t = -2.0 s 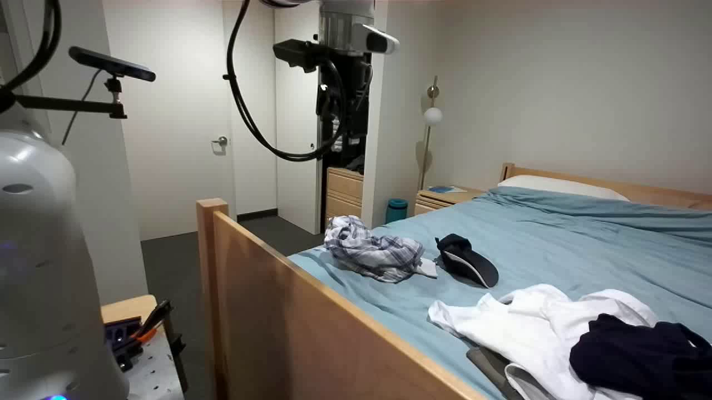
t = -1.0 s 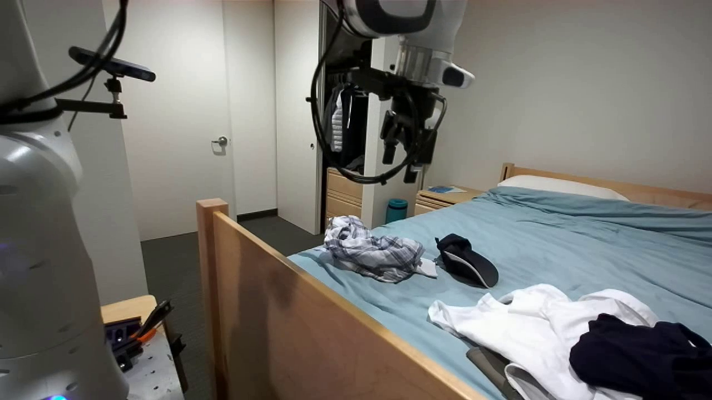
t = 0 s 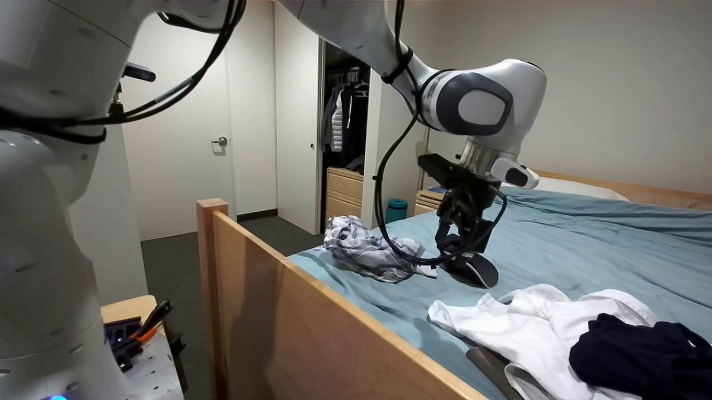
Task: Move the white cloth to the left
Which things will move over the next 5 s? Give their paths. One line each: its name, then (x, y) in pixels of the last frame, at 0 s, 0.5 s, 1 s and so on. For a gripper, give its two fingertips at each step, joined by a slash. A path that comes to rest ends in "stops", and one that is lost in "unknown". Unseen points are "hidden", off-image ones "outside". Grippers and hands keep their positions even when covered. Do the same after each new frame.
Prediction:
gripper: (458, 265)/(440, 242) (464, 268)/(453, 246) (502, 301)/(498, 277) (496, 317)/(503, 298) (494, 334)/(509, 319) (499, 334)/(513, 322) (505, 330)/(511, 324) (511, 324)/(511, 324) (523, 259)/(523, 258) (497, 199)/(494, 198) (498, 204)/(490, 194)

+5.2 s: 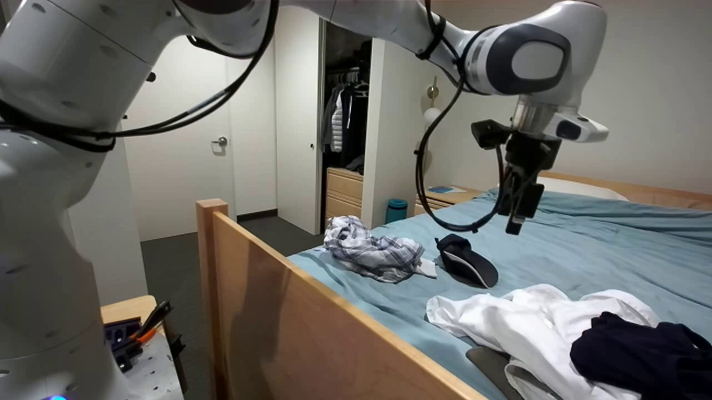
white cloth: (547, 331) (547, 331) (547, 332) (547, 332) (548, 332) (549, 331) (549, 325) (546, 312) (532, 273) (518, 237) (514, 236)
dark navy garment: (646, 358) (646, 358) (646, 358) (646, 358) (646, 358) (645, 357) (645, 351) (648, 336) (630, 334) (607, 348) (607, 348)
gripper: (511, 232)/(503, 216) (524, 293)/(527, 271) (518, 308)/(534, 292) (524, 338)/(550, 328) (525, 351)/(551, 343) (534, 349)/(546, 345) (538, 343)/(540, 342) (536, 292)/(537, 291) (512, 222)/(512, 221) (490, 186)/(488, 185) (483, 186)/(481, 185)

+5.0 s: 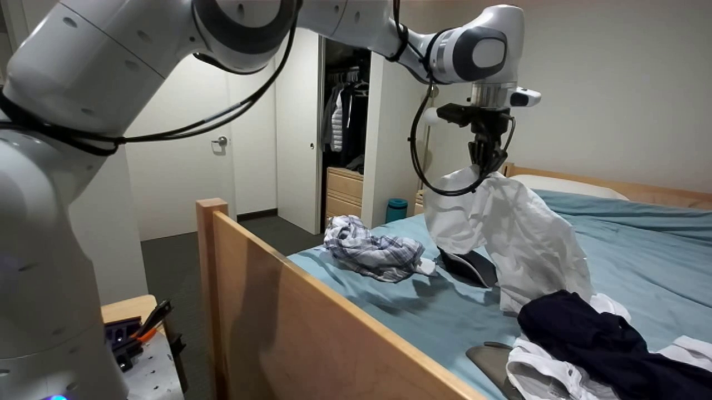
white cloth: (514, 236) (481, 204) (423, 140) (412, 126) (402, 155) (385, 189) (376, 215) (374, 229) (370, 238) (367, 244) (367, 244)
gripper: (483, 186)/(481, 185) (447, 130)/(446, 130) (418, 65)/(416, 66) (407, 54)/(405, 55) (402, 79)/(401, 80) (373, 136)/(371, 137) (369, 185)/(367, 185) (372, 205)/(358, 205) (379, 185)/(354, 184) (401, 174)/(378, 167) (447, 186)/(424, 174)

